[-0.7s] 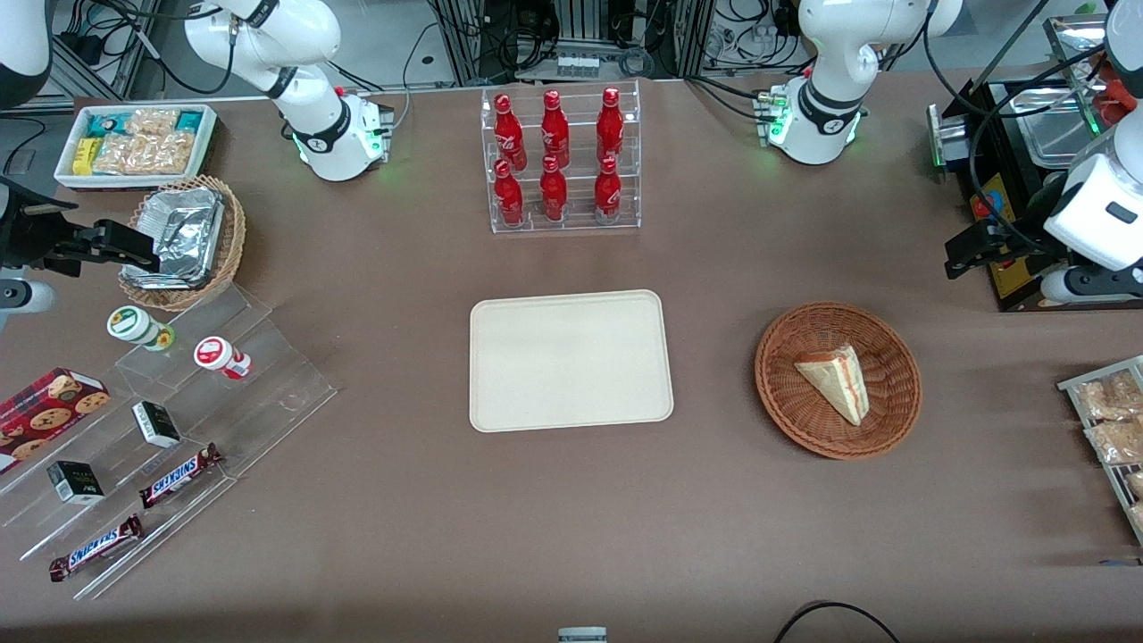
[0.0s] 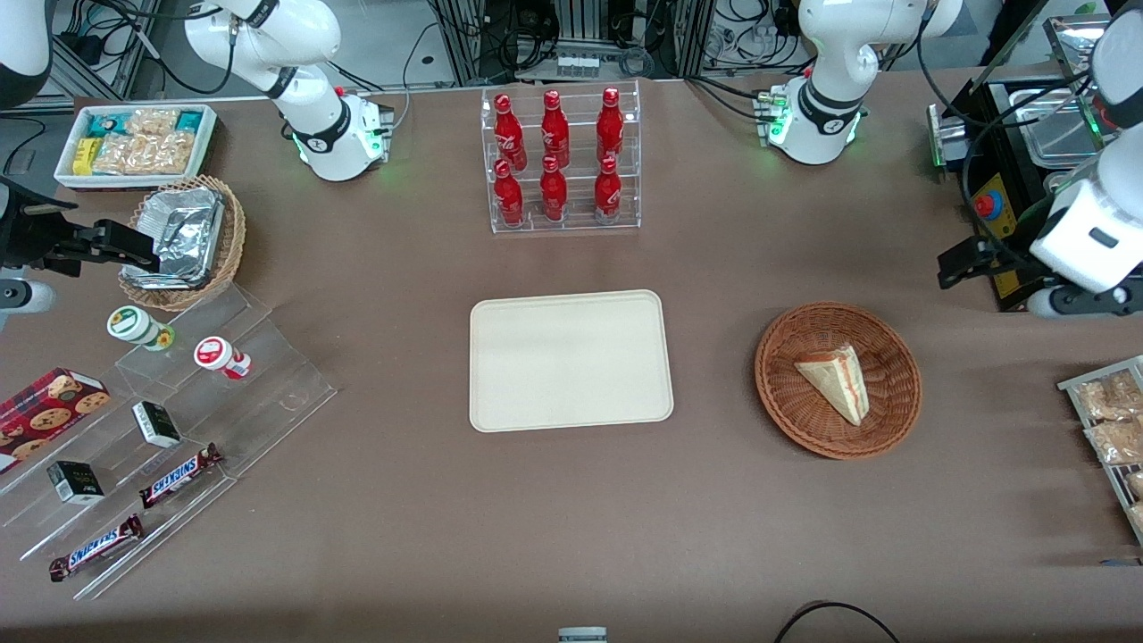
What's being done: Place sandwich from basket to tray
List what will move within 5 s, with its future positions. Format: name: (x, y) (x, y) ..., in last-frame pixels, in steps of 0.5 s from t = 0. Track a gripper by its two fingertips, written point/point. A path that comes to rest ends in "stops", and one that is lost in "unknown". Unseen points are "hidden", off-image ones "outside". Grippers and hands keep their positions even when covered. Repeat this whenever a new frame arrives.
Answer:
triangular sandwich: (836, 382) (836, 382) (836, 382) (836, 382) (836, 382) (836, 382) (845, 376) (779, 359) (681, 343) (599, 344) (569, 351)
gripper: (944, 281)/(1016, 277) (902, 338)/(958, 322) (863, 360)/(905, 335) (837, 366)/(877, 341) (825, 371)/(862, 348) (820, 379)/(851, 359) (835, 372)/(849, 363) (814, 342)/(823, 338) (678, 316)/(689, 315) (589, 313)/(598, 312) (562, 328)/(571, 328)

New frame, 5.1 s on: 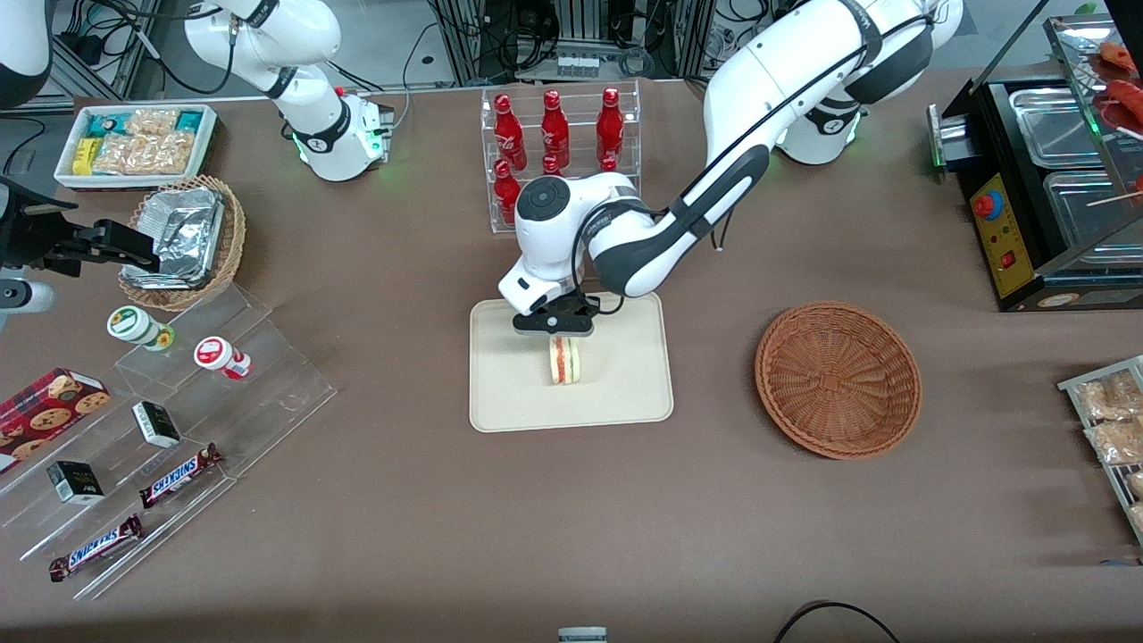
gripper: (561, 329)/(570, 329) (560, 340)/(569, 341) (548, 342)/(578, 343) (563, 338)/(614, 332) (631, 328)/(689, 317) (741, 312)/(808, 306) (868, 307)/(939, 310) (968, 306)/(1042, 312) (976, 291)/(1052, 299) (965, 279)/(1043, 289) (979, 257)/(1060, 266)

